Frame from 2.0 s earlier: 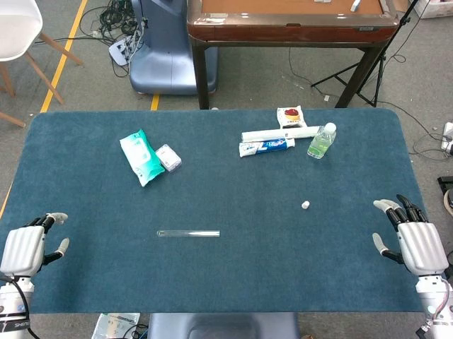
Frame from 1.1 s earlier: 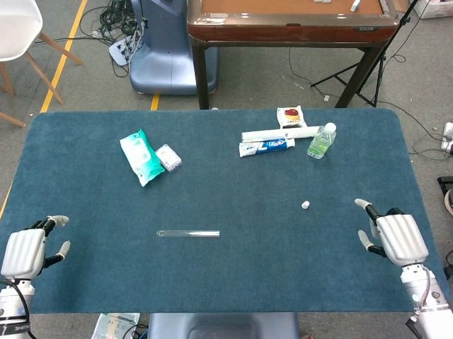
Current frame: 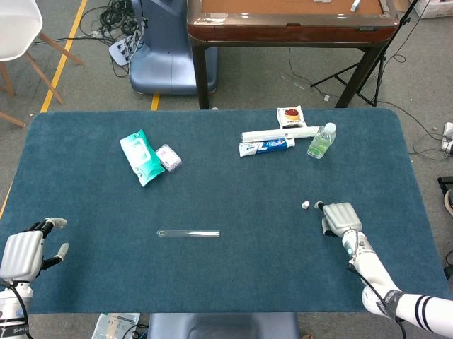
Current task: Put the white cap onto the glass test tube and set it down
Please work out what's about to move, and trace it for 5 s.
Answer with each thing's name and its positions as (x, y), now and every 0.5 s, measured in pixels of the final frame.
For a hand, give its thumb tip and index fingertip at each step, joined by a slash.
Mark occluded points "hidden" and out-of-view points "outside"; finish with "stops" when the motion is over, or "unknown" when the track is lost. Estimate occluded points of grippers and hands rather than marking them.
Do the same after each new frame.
white cap: (306, 205) (304, 205) (300, 205) (298, 206) (296, 206) (292, 207) stops
left robot hand: (67, 244)/(67, 222) (66, 244)/(65, 223) (64, 246)/(63, 224) (66, 247)/(65, 226) (66, 247)/(65, 226) (65, 248)/(65, 227) (75, 245)/(75, 223) (111, 241)/(118, 217) (147, 237)/(153, 220) (166, 238)/(171, 224) (178, 240)/(183, 227)
right robot hand: (324, 219)/(316, 207) (314, 212)/(306, 200) (312, 214)/(303, 203) (315, 216)/(307, 205) (312, 217)/(304, 206) (305, 217)/(296, 205) (317, 208)/(308, 191) (343, 198)/(338, 172) (356, 198)/(352, 171) (363, 199)/(361, 172) (368, 201)/(366, 173)

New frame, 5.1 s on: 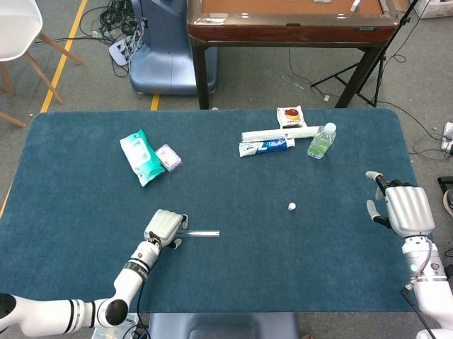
white cap: (292, 207) (292, 207) (292, 207) (292, 207) (292, 207) (292, 207) (292, 207) (292, 207) (291, 207) (289, 206) (279, 204)
glass test tube: (188, 233) (188, 233) (187, 234) (183, 231) (177, 229) (176, 236) (172, 238) (170, 238) (170, 238) (169, 236) (170, 232)
left robot hand: (180, 240)/(185, 227) (185, 239)/(188, 228) (183, 238)/(186, 230) (179, 235)/(182, 226) (174, 234)/(176, 224) (173, 241)/(175, 231) (170, 243)/(172, 233) (168, 243)/(170, 233) (167, 243)/(169, 233) (167, 241)/(168, 231) (168, 237)/(169, 227)
right robot hand: (369, 201)/(367, 174) (374, 202)/(372, 175) (376, 203)/(374, 175) (367, 204)/(365, 179) (330, 204)/(327, 190) (305, 210)/(303, 197) (299, 210)/(297, 199) (293, 210)/(292, 201) (292, 209)/(291, 202) (290, 209)/(290, 202) (279, 207)/(280, 201)

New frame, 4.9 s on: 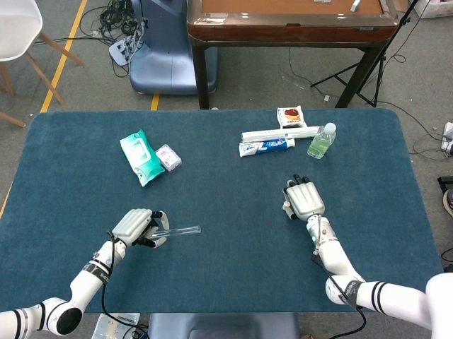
white cap: (286, 206) (250, 200) (229, 206) (226, 210) (224, 211) (221, 212) (218, 214) (218, 216) (219, 216) (215, 219) (218, 226)
glass test tube: (168, 233) (178, 226) (189, 225) (193, 225) (192, 225) (191, 225) (188, 222) (187, 222) (186, 221) (183, 220) (187, 223)
left robot hand: (166, 238)/(167, 228) (176, 231)/(178, 222) (188, 230)/(189, 221) (192, 230)/(193, 221) (191, 230)/(193, 221) (191, 229)/(192, 220) (188, 227)/(189, 218) (188, 227)/(188, 218) (186, 226)/(186, 216) stops
right robot hand: (286, 208)/(287, 202) (252, 203)/(253, 196) (232, 209)/(231, 201) (229, 213)/(229, 205) (227, 214)/(226, 206) (224, 216)/(224, 208) (222, 218)/(221, 209) (222, 220)/(221, 212) (225, 224)/(215, 202) (237, 221)/(225, 192) (259, 215)/(248, 183)

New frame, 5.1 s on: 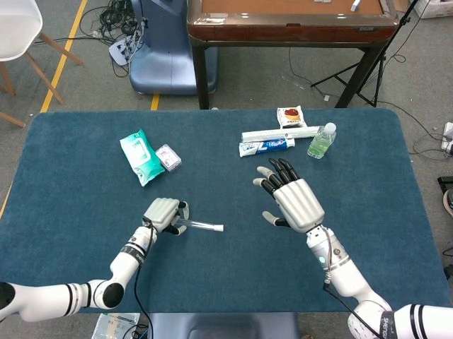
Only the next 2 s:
left robot hand: (185, 227)/(186, 218) (183, 225)/(186, 212) (172, 220)/(179, 195) (126, 210)/(131, 183) (81, 228)/(84, 200)
right robot hand: (263, 213)/(253, 182) (268, 212)/(259, 181) (281, 211)/(273, 180) (332, 212)/(328, 181) (361, 225)/(360, 195)

